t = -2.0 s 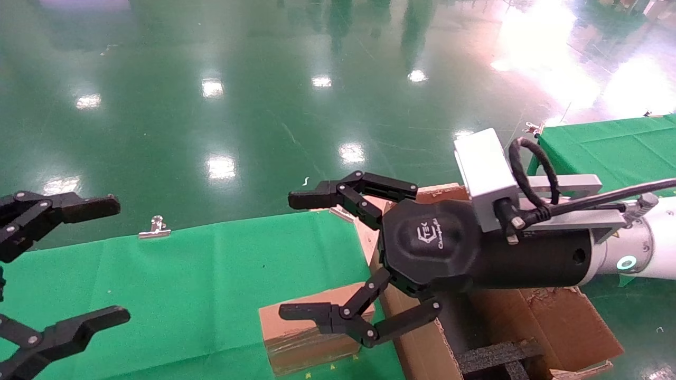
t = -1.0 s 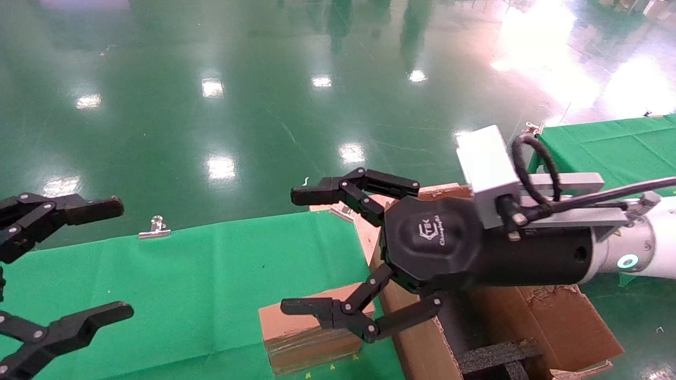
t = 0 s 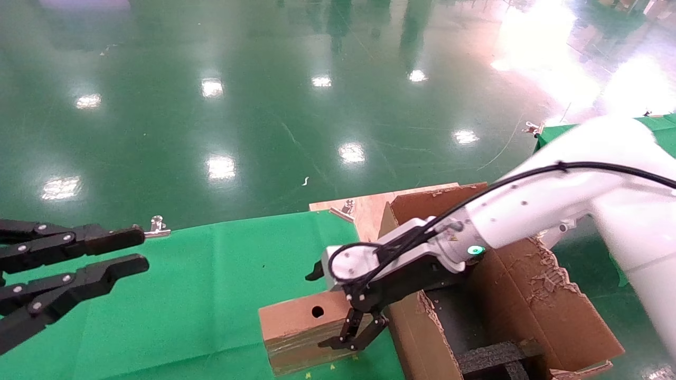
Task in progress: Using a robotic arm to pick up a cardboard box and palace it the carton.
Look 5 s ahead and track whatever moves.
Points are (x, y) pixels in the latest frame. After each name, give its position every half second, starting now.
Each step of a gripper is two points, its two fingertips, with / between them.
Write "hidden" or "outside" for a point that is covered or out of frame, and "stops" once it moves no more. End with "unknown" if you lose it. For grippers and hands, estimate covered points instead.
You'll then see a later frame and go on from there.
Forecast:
small brown cardboard box: (318, 328) (318, 328) (318, 327) (316, 323) (315, 318) (314, 232) (342, 186) (438, 172) (494, 198) (507, 206) (515, 218)
robot's left gripper: (90, 271)/(86, 239) (91, 258)/(90, 250) (91, 263)/(88, 245) (86, 284)/(79, 229) (74, 305)/(65, 217) (69, 313)/(58, 214) stops
robot's right gripper: (323, 334)/(311, 282) (328, 336)/(310, 288) (324, 335)/(308, 291) (319, 329)/(308, 300) (314, 306)/(309, 292) (316, 225)/(311, 213) (345, 181)/(341, 168) (449, 166)/(446, 154) (509, 192)/(508, 180) (510, 195)/(512, 185) (530, 201)/(537, 196)

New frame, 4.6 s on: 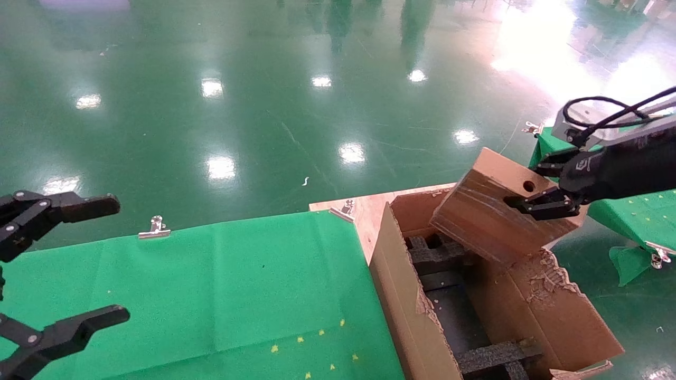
small brown cardboard box: (507, 207) (517, 220) (527, 234) (535, 257) (527, 271) (517, 282) (508, 290) (503, 296) (503, 296) (504, 296) (496, 302)
robot's right gripper: (512, 196)/(516, 187) (532, 203)/(539, 199) (536, 213)/(543, 210) (540, 237)/(547, 234) (530, 254)/(538, 251) (515, 267)/(522, 264) (502, 280)/(509, 277) (495, 288)/(501, 285) (494, 290)/(501, 286) (491, 285)/(505, 278) (486, 251)/(511, 237)

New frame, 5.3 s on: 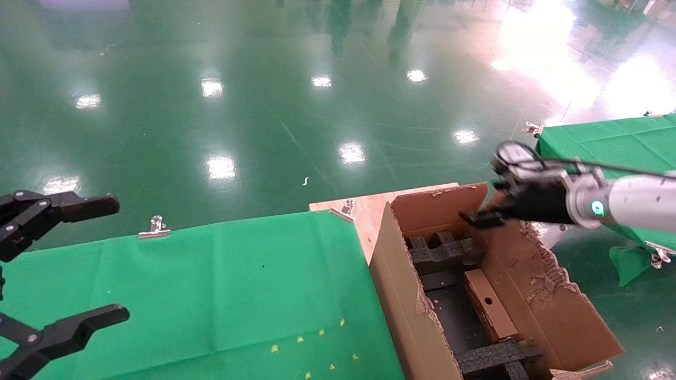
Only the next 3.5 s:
robot's right gripper: (459, 215)/(485, 194) (399, 197)/(421, 164) (379, 202)/(399, 167) (335, 217)/(352, 174) (303, 237)/(317, 182) (291, 267)/(299, 194) (297, 295)/(300, 206) (297, 294)/(300, 206)

